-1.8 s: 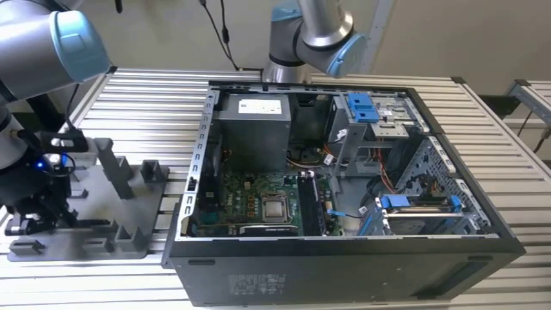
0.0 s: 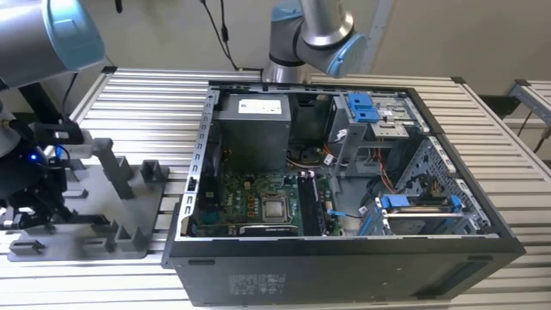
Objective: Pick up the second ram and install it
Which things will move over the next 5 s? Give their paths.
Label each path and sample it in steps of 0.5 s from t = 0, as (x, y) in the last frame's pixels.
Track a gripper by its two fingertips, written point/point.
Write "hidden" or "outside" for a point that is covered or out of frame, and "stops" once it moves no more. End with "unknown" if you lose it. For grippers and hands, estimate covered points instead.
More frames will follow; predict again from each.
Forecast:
RAM stick: (61, 219) (60, 218) (59, 216) (57, 215) (56, 213) (54, 211) (53, 210) (52, 208) (51, 206) (47, 202) (45, 198)
gripper: (67, 221)/(66, 223) (66, 220)/(65, 222) (65, 218)/(64, 220) (63, 217)/(62, 219) (62, 215)/(61, 217) (60, 213)/(59, 215) (59, 212)/(58, 214) (58, 211)/(57, 213) (56, 208)/(55, 210) (53, 204)/(52, 207) (50, 201)/(49, 203)

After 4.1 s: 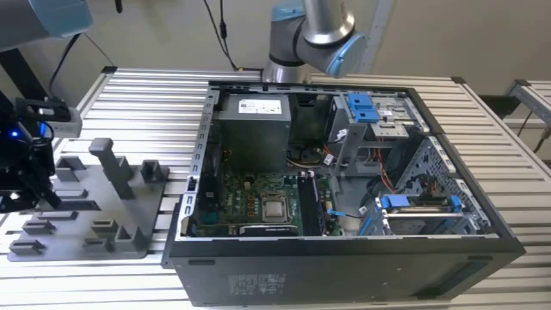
RAM stick: (50, 205) (47, 201) (44, 198) (41, 195) (38, 191) (34, 187) (31, 183) (28, 179) (26, 175) (25, 171) (23, 166)
gripper: (55, 207)/(54, 210) (52, 204)/(51, 206) (49, 200)/(48, 202) (46, 197)/(45, 199) (43, 193)/(41, 195) (39, 189)/(38, 191) (35, 185)/(34, 187) (32, 181)/(30, 183) (27, 177)/(26, 179) (24, 173)/(22, 175) (19, 168)/(18, 170)

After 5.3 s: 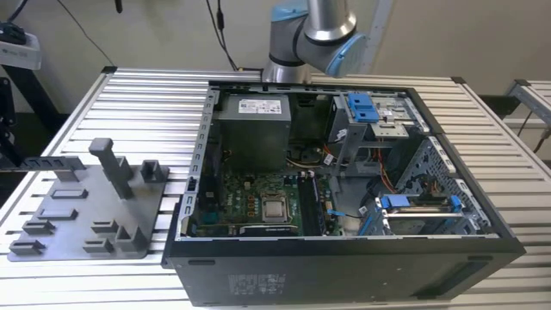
RAM stick: (22, 164) (17, 159) (11, 154) (6, 149) (0, 144) (4, 144) (7, 144) (11, 144) (14, 144) (17, 142) (20, 141)
gripper: (17, 166)/(16, 168) (13, 161)/(11, 163) (9, 157)/(8, 160) (5, 152)/(3, 155) outside outside (4, 147)/(2, 149) (14, 146)/(13, 149) (26, 146)/(24, 149) (22, 142)/(20, 144) (21, 141)/(20, 143)

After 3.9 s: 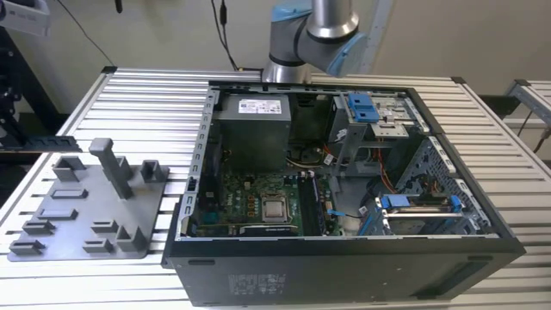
RAM stick: (14, 144) (17, 143) (20, 141) (23, 140) (25, 139) (33, 138) (44, 138) (56, 138) (67, 136) (79, 135) (91, 134)
gripper: (24, 146)/(23, 149) (23, 143)/(21, 145) (21, 141)/(20, 143) (23, 141)/(22, 143) (33, 141)/(31, 143) (44, 140)/(42, 143) (55, 140)/(54, 143) (59, 138)/(57, 140) (65, 136)/(64, 138) (78, 136)/(77, 138) (94, 136)/(92, 138)

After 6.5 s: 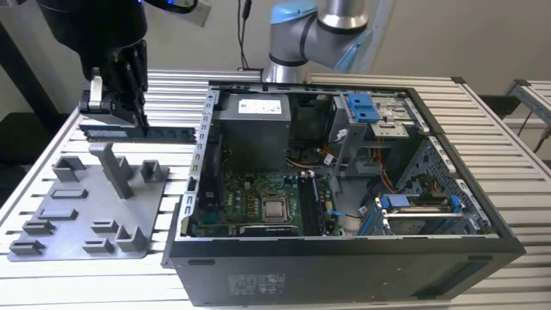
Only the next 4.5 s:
RAM stick: (138, 134) (153, 134) (169, 134) (185, 134) (200, 134) (215, 134) (228, 134) (242, 134) (255, 134) (264, 134)
gripper: (142, 135)/(141, 137) (158, 135)/(157, 137) (173, 135)/(173, 137) (188, 134)/(188, 136) (203, 134)/(203, 136) (218, 134)/(217, 136) (230, 134)/(230, 136) (245, 134)/(245, 136) (259, 133)/(259, 135) (272, 133)/(273, 135)

